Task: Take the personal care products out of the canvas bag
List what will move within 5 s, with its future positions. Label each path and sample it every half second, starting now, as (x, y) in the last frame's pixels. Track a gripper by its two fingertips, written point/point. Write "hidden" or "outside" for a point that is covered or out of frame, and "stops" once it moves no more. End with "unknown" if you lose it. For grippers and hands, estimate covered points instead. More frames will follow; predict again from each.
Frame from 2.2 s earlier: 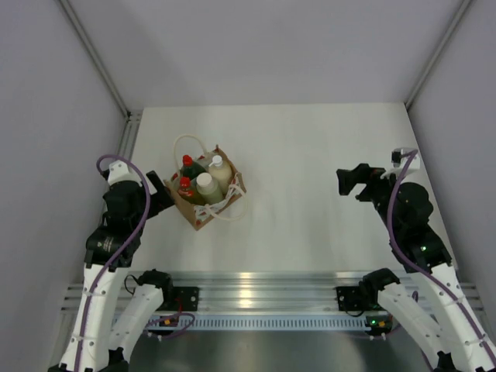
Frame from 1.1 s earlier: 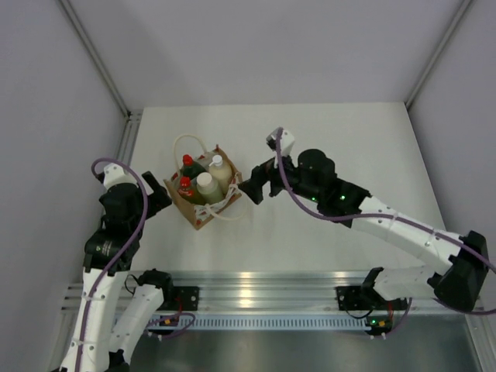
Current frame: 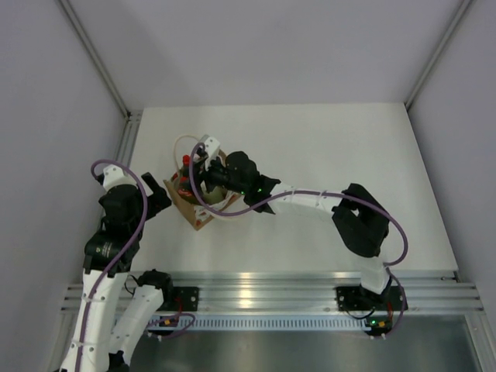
yellow bottle with red cap: (190, 195) (190, 195) (190, 195) (190, 195) (190, 195) (190, 195) (190, 194) (190, 193) (188, 188) (199, 168) (240, 146)
right gripper: (197, 192)/(194, 175) (190, 196)/(185, 178) (188, 195)/(184, 178) (186, 192)/(184, 180) (185, 190)/(184, 181) (185, 189)/(184, 180) (184, 188)/(183, 179) (182, 185)/(182, 176) (179, 174)/(178, 165) (191, 147)/(190, 138) (232, 124)/(230, 115)

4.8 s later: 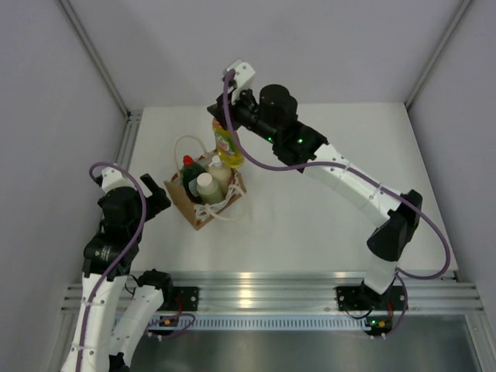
yellow bottle with red cap: (226, 143) (270, 153) (280, 166) stops
left gripper: (145, 175)/(169, 203) (145, 175)/(169, 203) (145, 175)/(169, 203) (145, 175)/(169, 203) (160, 168)/(181, 197) (169, 169)/(189, 194) (172, 179)/(189, 198) stops
right gripper: (216, 118)/(214, 109) (265, 136)/(264, 128) (280, 151)/(279, 142) (280, 151)/(275, 134) (250, 153)/(261, 128) (211, 163)/(218, 138) (201, 166)/(198, 144) (195, 169)/(191, 151) (189, 169)/(187, 156) stops

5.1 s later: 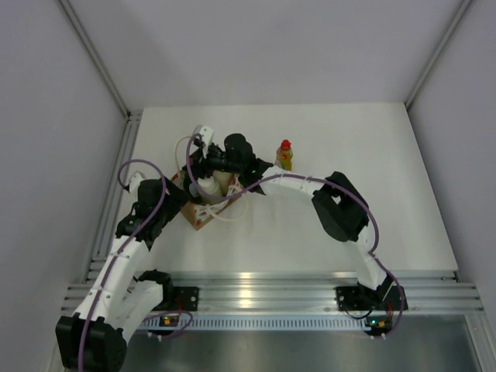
dark green bottle with red cap: (194, 179) (194, 171) (194, 159) (211, 143) (252, 125) (325, 122) (323, 148) (316, 154) stops
left gripper: (168, 178)/(188, 198) (166, 177)/(189, 197) (164, 176)/(189, 196) (164, 176)/(189, 196) (164, 176)/(190, 196) (166, 176)/(191, 196) (170, 175)/(193, 197) (173, 175)/(195, 198) (175, 175)/(195, 199) (176, 174)/(195, 199) (177, 185)/(192, 202)
right gripper: (187, 167)/(188, 159) (188, 157)/(190, 149) (188, 143)/(191, 135) (204, 125)/(206, 115) (245, 105)/(245, 95) (329, 99)/(328, 91) (328, 133)/(325, 124) (321, 139)/(317, 130) (315, 138)/(309, 120) (259, 162)/(250, 146) (216, 189)/(203, 170)

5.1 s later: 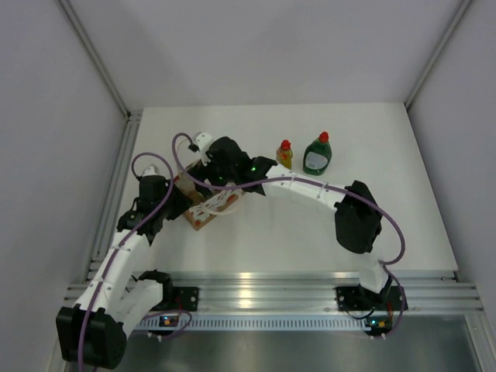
pale green bottle with white cap: (209, 191) (209, 191) (209, 191) (209, 191) (209, 190) (209, 184) (223, 166) (260, 160) (317, 174) (334, 177) (332, 179)
left gripper: (177, 188)/(191, 202) (182, 194)/(191, 203) (185, 197)/(191, 203) stops
right gripper: (208, 195)/(195, 175) (206, 197)/(192, 179) (204, 199)/(192, 182) (204, 199)/(193, 183) (204, 198)/(194, 182) (204, 191)/(193, 174) (223, 174)/(211, 154) (261, 167)/(253, 143) (313, 177)/(310, 152) (329, 178)/(329, 153) (317, 180)/(316, 157)

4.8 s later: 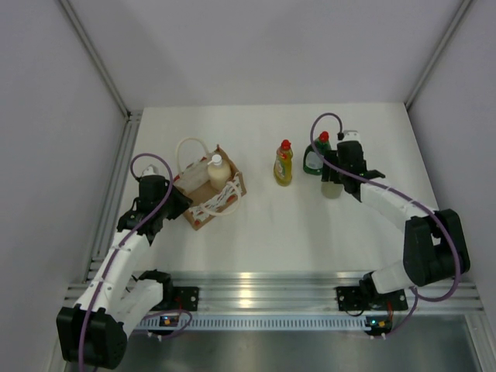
right gripper: (327, 180)/(327, 156) (295, 182)/(292, 160) (261, 182)/(255, 163) (224, 176)/(212, 157) (219, 175)/(205, 157) (218, 174)/(205, 159) (215, 170)/(205, 157) (214, 168)/(206, 157) (214, 169)/(208, 159) (216, 171)/(210, 162) (216, 173)/(210, 165)

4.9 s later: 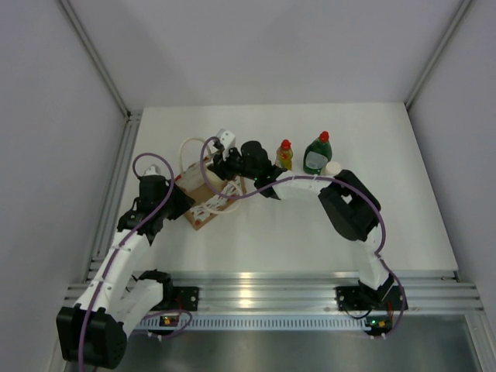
cream pump bottle: (217, 176) (218, 176) (219, 176) (218, 174) (218, 170) (221, 166) (238, 164) (264, 176) (274, 202) (275, 210) (275, 212)
right gripper: (216, 173)/(210, 165) (216, 174)/(210, 166) (216, 174)/(210, 166) (216, 171)/(210, 163) (216, 163)/(210, 156) (218, 156)/(213, 149) (233, 153)/(228, 146) (260, 165)/(255, 157) (270, 193)/(269, 185) (270, 198)/(275, 189) (270, 201)/(276, 191)

